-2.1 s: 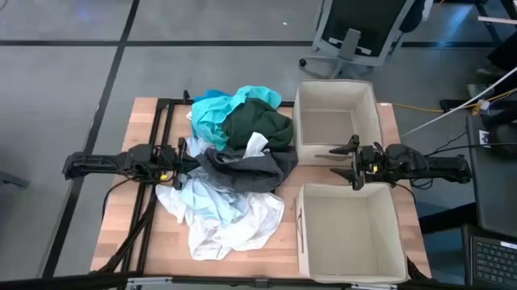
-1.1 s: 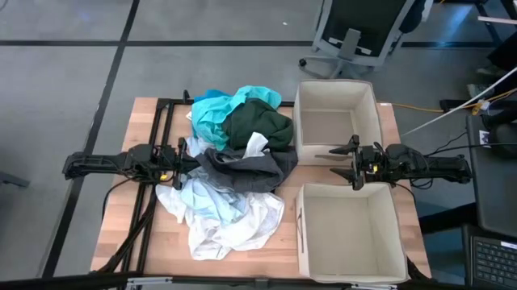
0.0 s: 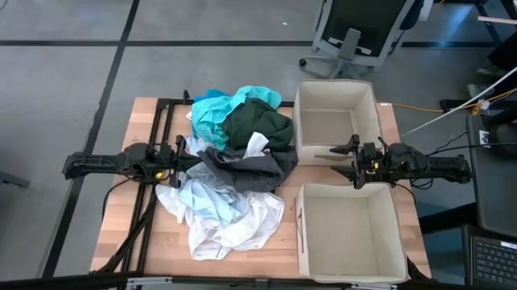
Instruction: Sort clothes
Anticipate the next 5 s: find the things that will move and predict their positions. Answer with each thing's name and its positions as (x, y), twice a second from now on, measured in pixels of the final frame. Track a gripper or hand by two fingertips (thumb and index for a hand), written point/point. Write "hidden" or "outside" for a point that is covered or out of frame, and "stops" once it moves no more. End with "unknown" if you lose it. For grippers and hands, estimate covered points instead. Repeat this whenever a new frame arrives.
dark gray garment: (249, 168) (249, 168) (249, 168) (249, 168) (249, 168) (249, 168) (251, 167) (252, 167) (254, 162) (256, 154) (258, 146)
robot's left gripper: (203, 160)/(203, 160) (197, 149)/(197, 150) (224, 147)/(224, 147) (236, 133)/(237, 140) (231, 136)/(233, 153) (230, 156)/(231, 171) (231, 174)/(229, 187) (233, 164)/(232, 178) (242, 165)/(242, 167) (246, 151)/(246, 151) (245, 126)/(245, 127)

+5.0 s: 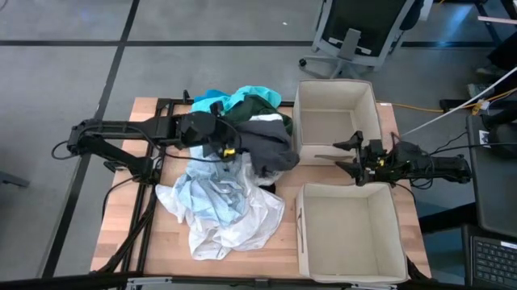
dark gray garment: (258, 146) (259, 139) (261, 133) (261, 132) (262, 134) (267, 133) (263, 155) (263, 151) (278, 134) (312, 103) (337, 85)
robot's left gripper: (245, 126)/(245, 127) (246, 115)/(246, 116) (249, 104)/(249, 105) (249, 101)/(250, 103) (250, 112)/(251, 113) (251, 135)/(251, 136) (258, 139)/(258, 141) (259, 136)/(259, 140) (248, 117)/(249, 130) (231, 111)/(234, 123) (235, 127)/(238, 137)
robot's right gripper: (335, 159)/(334, 143) (335, 137)/(341, 123) (308, 142)/(315, 125) (275, 148)/(282, 130) (270, 127)/(281, 111) (264, 136)/(272, 116) (251, 148)/(254, 129) (253, 139)/(253, 136) (265, 124)/(266, 121) (312, 81)/(314, 78) (342, 72)/(344, 70)

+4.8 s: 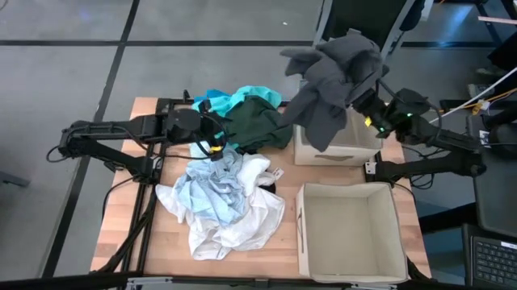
dark gray garment: (332, 85) (343, 85) (342, 105) (337, 117) (333, 128) stops
robot's left gripper: (233, 121)/(236, 133) (237, 132)/(240, 142) (238, 132)/(242, 142) (238, 133)/(242, 142) (238, 133)/(241, 143) (238, 133)/(241, 143) (238, 133)/(241, 143) (238, 133)/(241, 143) (238, 133)/(242, 143) (240, 132)/(243, 142) (246, 131)/(249, 140)
robot's right gripper: (335, 71)/(338, 69) (356, 69)/(359, 67) (346, 92)/(349, 90) (337, 111)/(339, 109) (331, 120)/(333, 119) (328, 123)/(330, 121) (328, 123)/(330, 120) (326, 124)/(335, 115) (335, 115)/(345, 105) (329, 108)/(338, 98) (325, 108)/(333, 98)

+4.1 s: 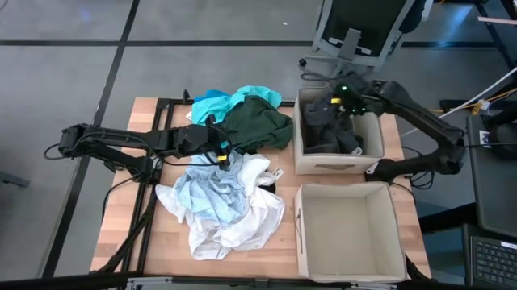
gray office chair: (361, 35) (362, 35) (362, 34) (363, 34) (371, 31) stops
gray laptop: hidden hidden hidden (501, 42) (436, 24) hidden hidden hidden hidden hidden hidden
hand on the right: outside outside outside outside (407, 69)/(403, 77) (325, 70)/(325, 80) (228, 56)/(230, 65) (133, 31)/(137, 38) (39, 6)/(44, 10) outside outside
robot's left gripper: (238, 133)/(242, 143) (240, 131)/(244, 141) (248, 131)/(251, 140) (249, 131)/(252, 140) (248, 131)/(250, 138) (254, 133)/(254, 133) (255, 126)/(255, 126) (251, 120)/(251, 120) (252, 120)/(252, 120) (257, 130)/(257, 130) (257, 129)/(258, 131)
robot's right gripper: (337, 111)/(347, 101) (326, 108)/(334, 98) (325, 108)/(333, 98) (325, 109)/(333, 98) (325, 109)/(333, 98) (325, 109)/(333, 99) (308, 121)/(312, 109) (278, 139)/(279, 125) (256, 138)/(260, 124) (248, 135)/(253, 120) (251, 130)/(251, 128)

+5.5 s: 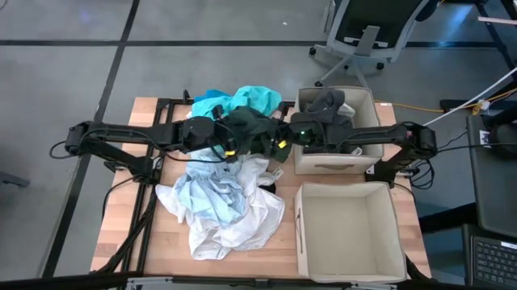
dark green garment: (257, 133) (285, 114) (313, 96) (341, 77) (345, 96) (334, 110) (333, 117) (336, 122) stops
robot's left gripper: (246, 124)/(249, 134) (235, 131)/(238, 140) stops
robot's right gripper: (255, 123)/(255, 122) (278, 102)/(279, 100) (326, 67)/(328, 65) (363, 52)/(365, 50) (363, 81)/(365, 79) (344, 103)/(346, 102) (337, 125)/(338, 124) (334, 135)/(336, 134) (333, 136)/(335, 134) (331, 132)/(339, 125) (341, 128)/(350, 120)

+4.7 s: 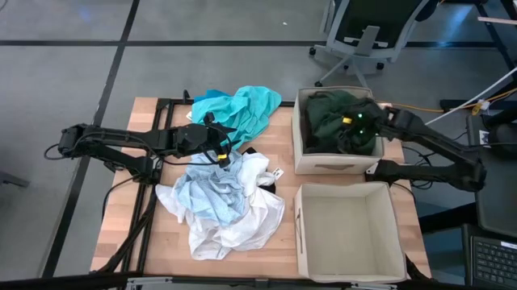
turquoise garment: (237, 114) (237, 114) (237, 114) (237, 114) (238, 114) (239, 114) (242, 119) (246, 124) (250, 129) (249, 133) (249, 137)
robot's left gripper: (237, 131)/(241, 140) (237, 131)/(241, 140) (234, 122)/(239, 130) (232, 122)/(237, 128) (238, 129)/(243, 135) (239, 135)/(239, 136) (244, 132)/(244, 132) (246, 130)/(247, 131) (249, 135)/(249, 135) (250, 139)/(250, 140) (255, 146)/(255, 146)
robot's right gripper: (336, 128)/(345, 120) (343, 132)/(352, 124) (340, 130)/(349, 121) (339, 127)/(347, 118) (339, 127)/(347, 118) (339, 127)/(347, 118) (338, 126)/(345, 116) (320, 122)/(324, 110) (281, 139)/(282, 125) (258, 147)/(258, 132) (245, 149)/(245, 135)

